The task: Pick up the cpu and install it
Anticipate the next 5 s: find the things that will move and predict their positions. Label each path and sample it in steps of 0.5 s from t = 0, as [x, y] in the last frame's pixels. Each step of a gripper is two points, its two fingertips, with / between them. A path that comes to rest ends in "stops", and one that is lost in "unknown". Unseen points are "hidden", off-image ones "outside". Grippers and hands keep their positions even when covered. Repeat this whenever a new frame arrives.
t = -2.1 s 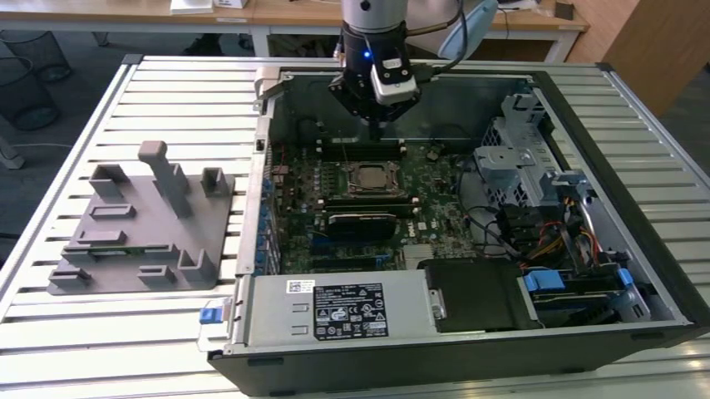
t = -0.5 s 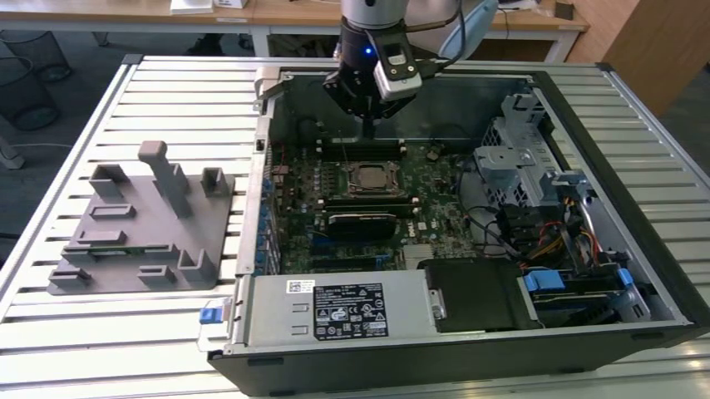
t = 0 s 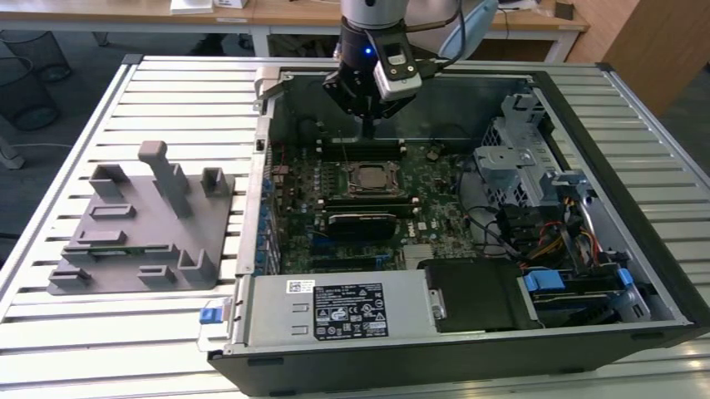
gripper: [367, 143]/[366, 143] [367, 143]/[366, 143] [366, 143]/[365, 143] [365, 143]/[365, 143] [365, 143]/[365, 143] [363, 143]/[363, 143] [362, 143]/[362, 143] [362, 143]/[362, 143] [353, 144]/[353, 144] [345, 144]/[345, 144] [344, 145]/[343, 145]

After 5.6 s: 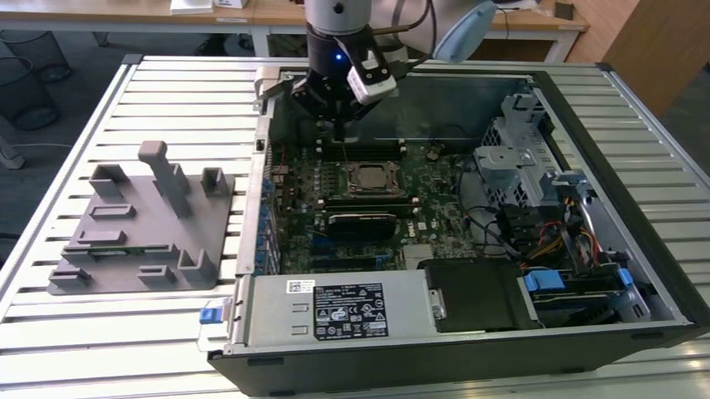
metal CPU socket lever: [345, 152] [345, 152] [345, 152] [345, 152] [346, 151] [347, 149] [356, 151] stops
gripper: [338, 146]/[338, 146] [335, 147]/[335, 147] [333, 146]/[333, 146] [332, 145]/[332, 145] [332, 142]/[332, 142] [341, 142]/[340, 142] [352, 142]/[351, 142] [356, 142]/[355, 142] stops

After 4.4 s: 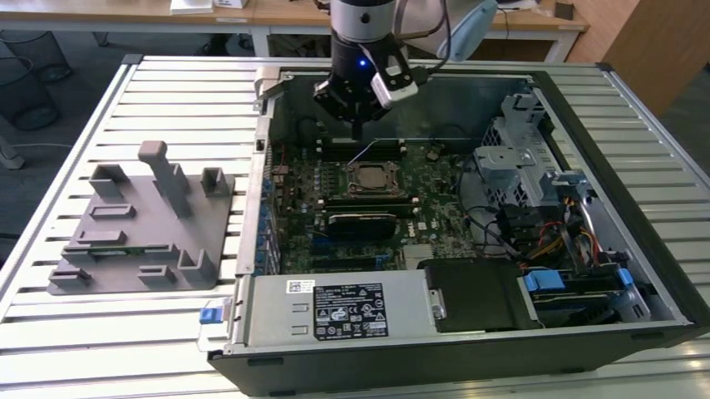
gripper: [356, 145]/[355, 145] [358, 147]/[357, 147] [360, 148]/[360, 148] [364, 150]/[363, 150] [368, 150]/[367, 150] [370, 152]/[369, 152] [372, 153]/[371, 153] [372, 155]/[371, 155] [375, 157]/[374, 157] stops

